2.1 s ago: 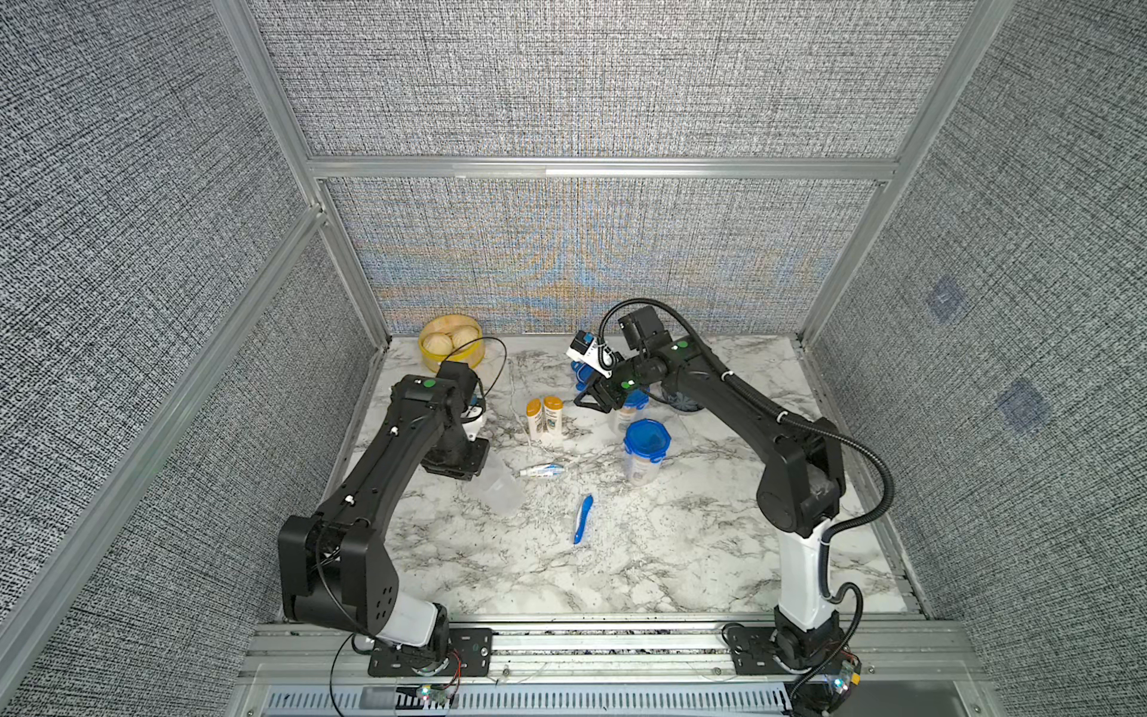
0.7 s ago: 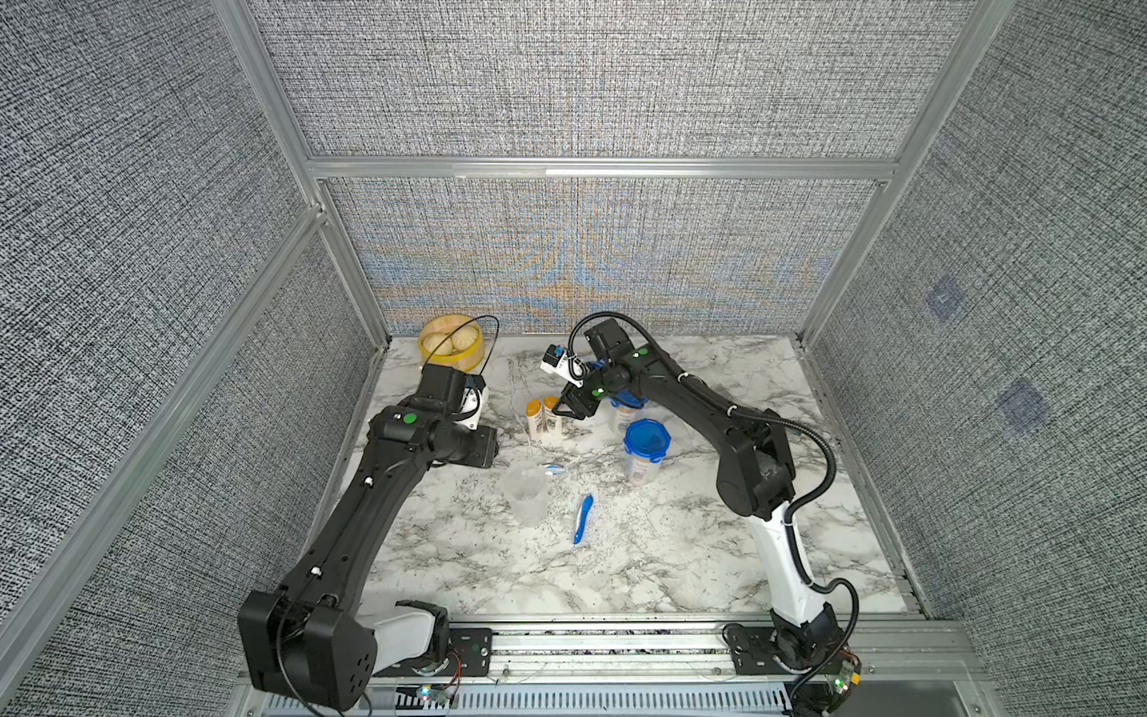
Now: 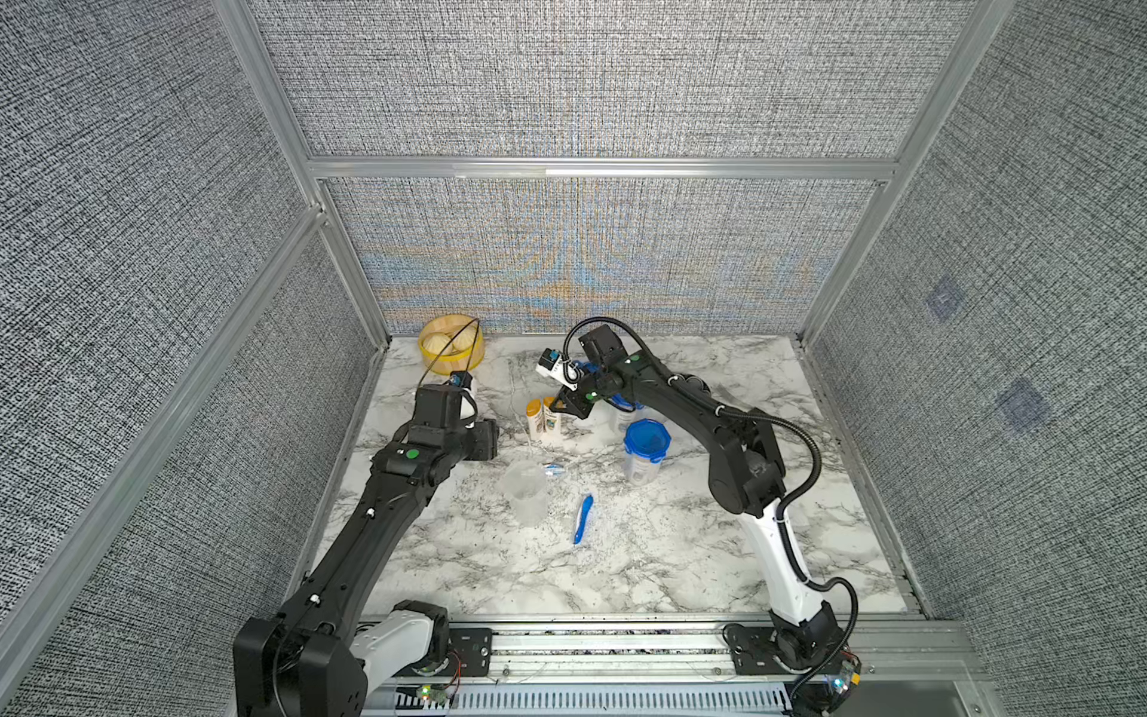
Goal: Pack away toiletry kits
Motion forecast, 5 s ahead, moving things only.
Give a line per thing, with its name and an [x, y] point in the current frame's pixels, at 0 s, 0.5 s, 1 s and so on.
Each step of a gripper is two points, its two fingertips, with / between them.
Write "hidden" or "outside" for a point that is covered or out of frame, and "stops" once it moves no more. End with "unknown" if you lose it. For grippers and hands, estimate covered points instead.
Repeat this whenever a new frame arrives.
white bottle with orange cap: [552, 418] [573, 400] [549, 438] [529, 468] [527, 479] hidden [536, 488] stops
white bottle with orange cap: [534, 421] [534, 421] hidden hidden hidden hidden [534, 421] [535, 421] [537, 414] [534, 413] [517, 459]
robot's left gripper: [467, 430]/[497, 430] [494, 411]/[521, 418] [517, 400]/[540, 412] [521, 402]/[542, 413] [523, 402]/[542, 412] [525, 401]/[541, 409] [525, 409]/[539, 416] [529, 409]/[541, 415] [534, 405]/[540, 408] [520, 381]/[529, 385] [507, 444]/[516, 449]
robot's right gripper: [552, 407]/[555, 402] [576, 395]/[579, 388] [561, 439]/[561, 431] [532, 460]/[533, 452] [524, 475]/[526, 467] [524, 486]/[527, 467] [532, 472]/[536, 451] [585, 429]/[594, 411] [603, 427]/[614, 411] [629, 430]/[642, 417] [647, 432]/[660, 423]

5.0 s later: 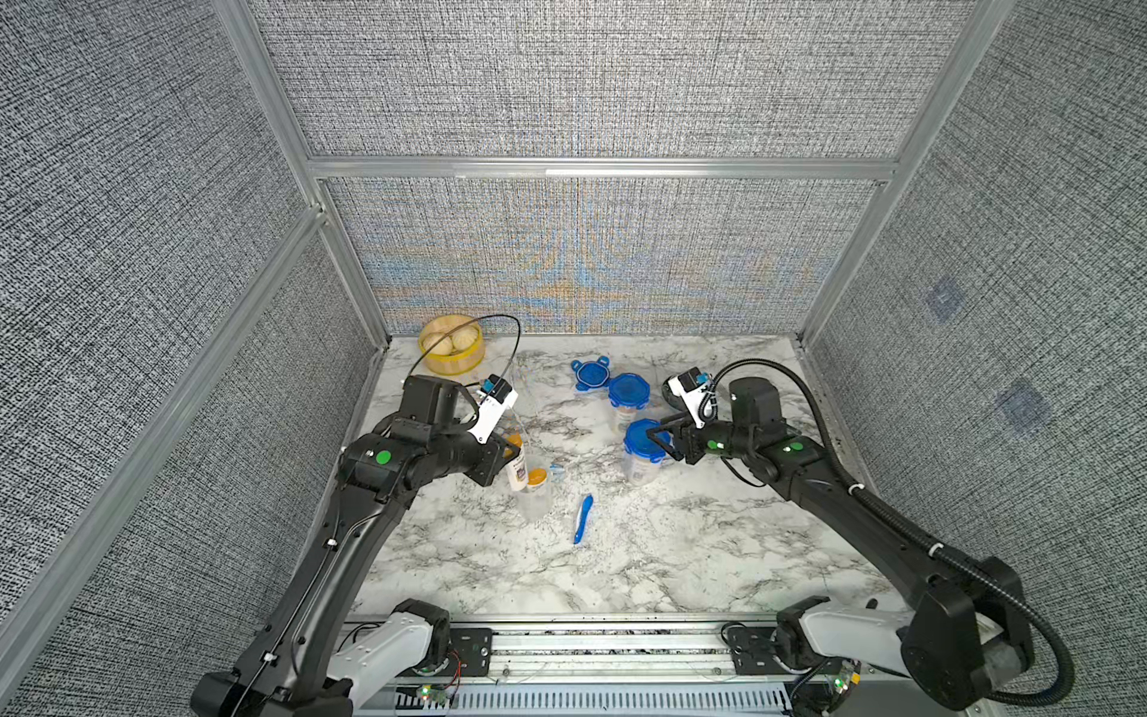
robot's left gripper: [508, 445]/[517, 451] [513, 437]/[521, 443] [520, 441]/[527, 447] [524, 448]/[531, 456] [526, 448]/[530, 458] [529, 443]/[533, 452] [536, 444]/[539, 453] [528, 435]/[533, 442] [516, 434]/[524, 440] [523, 433]/[531, 440] [517, 452]/[526, 459]

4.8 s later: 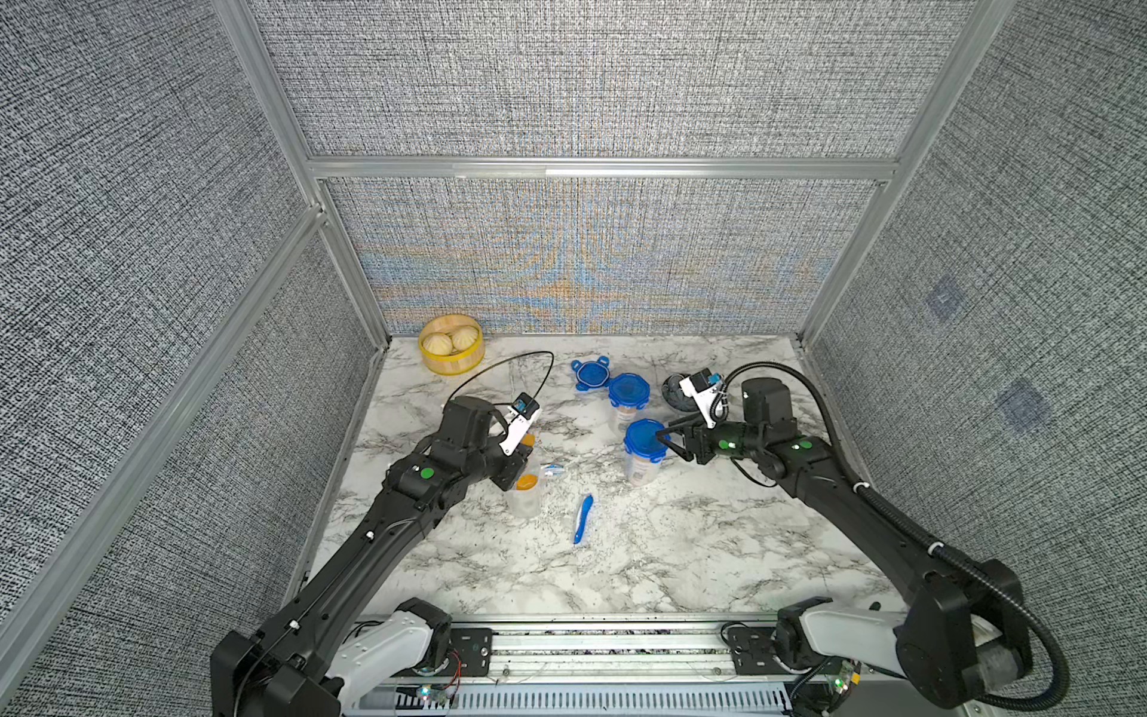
white bottle with orange cap: [522, 459] [518, 473] hidden [516, 482] stops
small toothpaste tube: [543, 470] [543, 470] [543, 470] [543, 470] [543, 470] [542, 469] [547, 451] [555, 415] [545, 404] [532, 413] [514, 436]
robot's left gripper: [521, 443]/[529, 450] [515, 458]/[525, 465] [508, 453]/[530, 464] [481, 444]/[510, 452] [475, 451]/[505, 459] [476, 452]/[505, 459] [471, 448]/[500, 454] [491, 418]/[517, 423] [513, 399]/[529, 398] [524, 397]/[527, 396] [503, 432]/[504, 432]
robot's right gripper: [656, 435]/[668, 426] [649, 437]/[661, 429] [619, 441]/[633, 425] [574, 464]/[583, 443] [563, 474]/[572, 453] [557, 476]/[563, 463] [563, 467]/[563, 467] [578, 427]/[579, 427] [562, 421]/[562, 421] [552, 426]/[552, 426] [574, 454]/[587, 432]

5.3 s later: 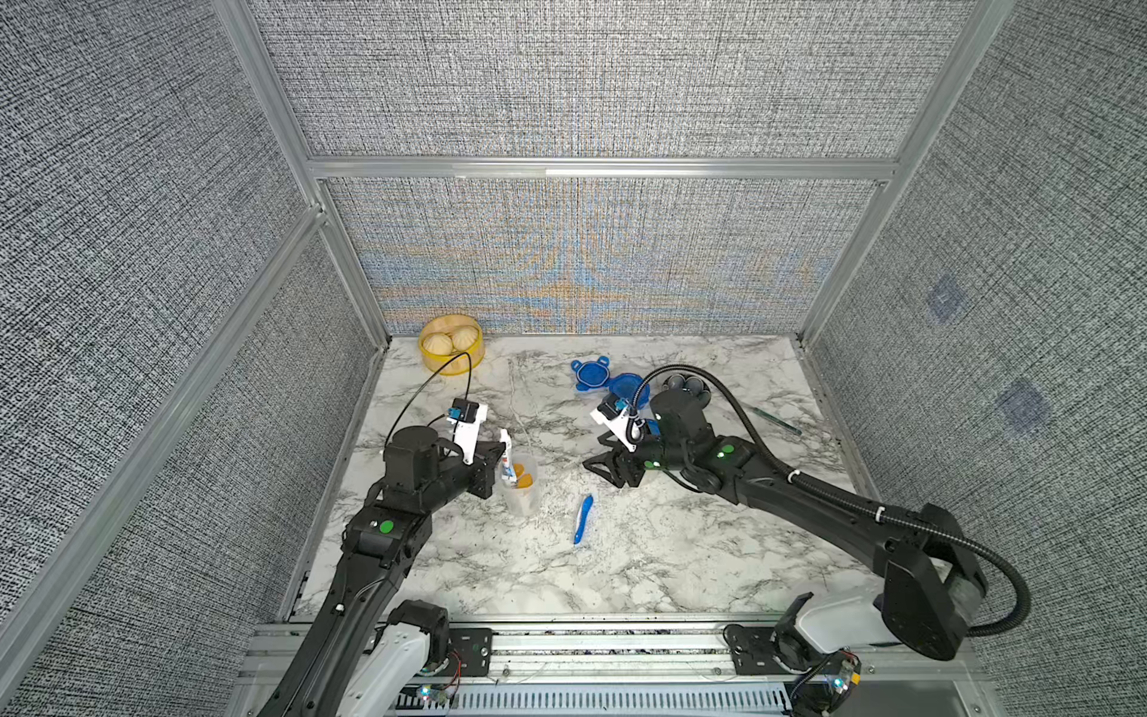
small toothpaste tube: [507, 457] [511, 457] [518, 472] [521, 485] stops
blue folding toothbrush: [582, 518] [582, 518] [582, 518] [582, 518] [582, 518] [581, 522] [579, 511] [577, 493] [575, 476] [528, 453] [519, 455]
robot's left gripper: [503, 445]/[504, 445] [508, 444]/[509, 445] [499, 447]/[513, 453] [490, 448]/[513, 453] [487, 448]/[510, 450] [481, 447]/[505, 449] [478, 448]/[503, 449] [472, 446]/[498, 445] [470, 446]/[496, 445] [456, 439]/[483, 436] [453, 444]/[480, 441]
robot's right gripper: [584, 463]/[598, 441] [590, 463]/[604, 441] [592, 464]/[606, 442] [590, 520]/[593, 494] [590, 549]/[580, 515] [578, 536]/[568, 512] [578, 535]/[572, 521] [588, 523]/[586, 514] [570, 478]/[570, 470] [514, 447]/[515, 438] [509, 453]/[510, 445]

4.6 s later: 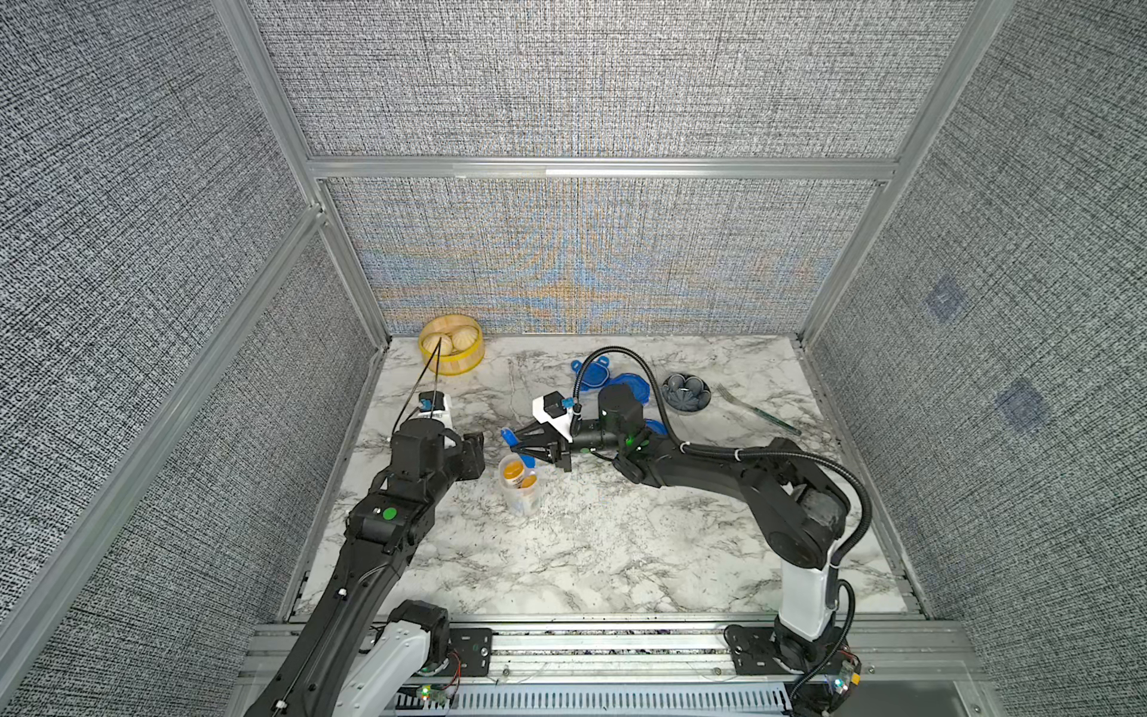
blue folding toothbrush: [518, 448] [519, 457] [515, 471] stops
robot's left gripper: [454, 439]/[481, 436] [453, 444]/[480, 441] [455, 445]/[482, 442] [478, 445]/[497, 443] [487, 471]/[501, 467] [490, 479]/[504, 474] [508, 470]/[518, 466] [515, 473]/[519, 471] [492, 458]/[513, 453] [504, 461]/[515, 458] [516, 455]/[517, 455]
robot's right gripper: [511, 446]/[511, 438] [510, 455]/[510, 447] [523, 466]/[525, 436] [557, 428]/[570, 404] [577, 433]/[591, 415] [579, 431]/[594, 415] [580, 432]/[594, 416] [578, 432]/[592, 417] [573, 435]/[585, 423] [566, 446]/[577, 435] [563, 451]/[571, 442]

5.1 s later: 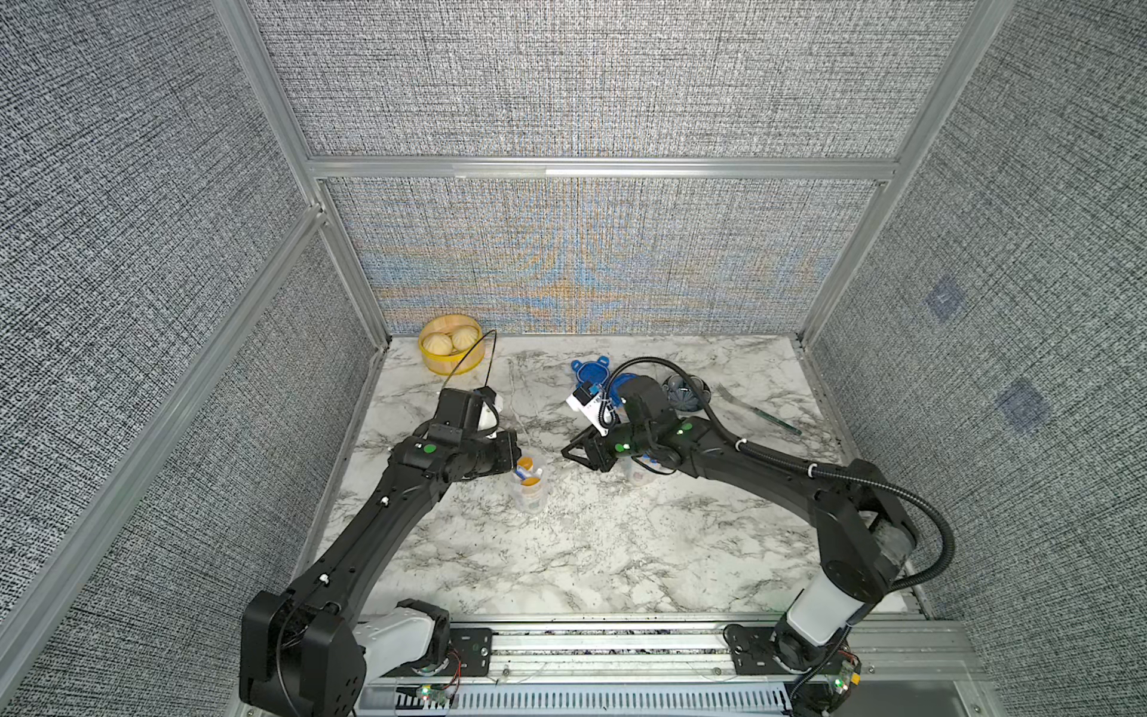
blue lid with tabs: [591, 375] [591, 375] [591, 375] [591, 375] [591, 375] [593, 373] [595, 370] [592, 367] [586, 362] [588, 352] [589, 342]
robot's left gripper: [519, 453]/[520, 453] [499, 411]/[527, 410] [549, 355]/[568, 358] [565, 368]/[577, 364] [571, 385]/[580, 380] [579, 391]/[588, 387] [584, 390]/[588, 387] [587, 386]/[588, 385] [579, 378]/[580, 377] [560, 364]/[561, 365] [554, 358]/[555, 360]
robot's right gripper: [563, 452]/[571, 443] [584, 426]/[595, 418] [632, 393]/[646, 392] [644, 389]/[657, 391] [648, 392]/[660, 395] [653, 394]/[664, 398] [657, 393]/[666, 396] [659, 394]/[669, 397] [665, 394]/[674, 395] [638, 363]/[651, 369] [604, 339]/[610, 356]

